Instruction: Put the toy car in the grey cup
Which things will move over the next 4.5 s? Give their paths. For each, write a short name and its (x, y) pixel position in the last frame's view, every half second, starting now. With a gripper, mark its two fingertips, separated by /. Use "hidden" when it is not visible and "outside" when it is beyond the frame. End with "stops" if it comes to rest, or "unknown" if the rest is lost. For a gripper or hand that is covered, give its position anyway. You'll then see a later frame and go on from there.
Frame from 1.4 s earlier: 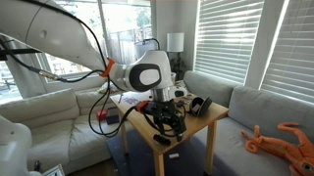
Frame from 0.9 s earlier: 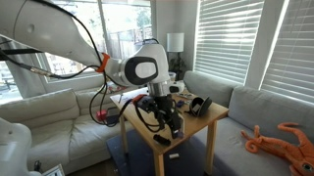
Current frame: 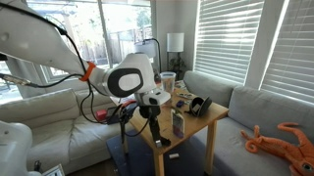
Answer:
black toy car: (162, 140) (163, 137) (152, 115) (156, 92) (150, 67) (155, 53) hidden hidden hidden hidden
gripper: (160, 146)/(158, 134) (164, 141)/(163, 135) (152, 119)/(150, 116) (160, 88)/(157, 87) (154, 70)/(151, 70) (157, 52)/(154, 52) (158, 51)/(154, 51) (161, 54)/(158, 54) (168, 57)/(163, 57) (174, 53)/(164, 53)

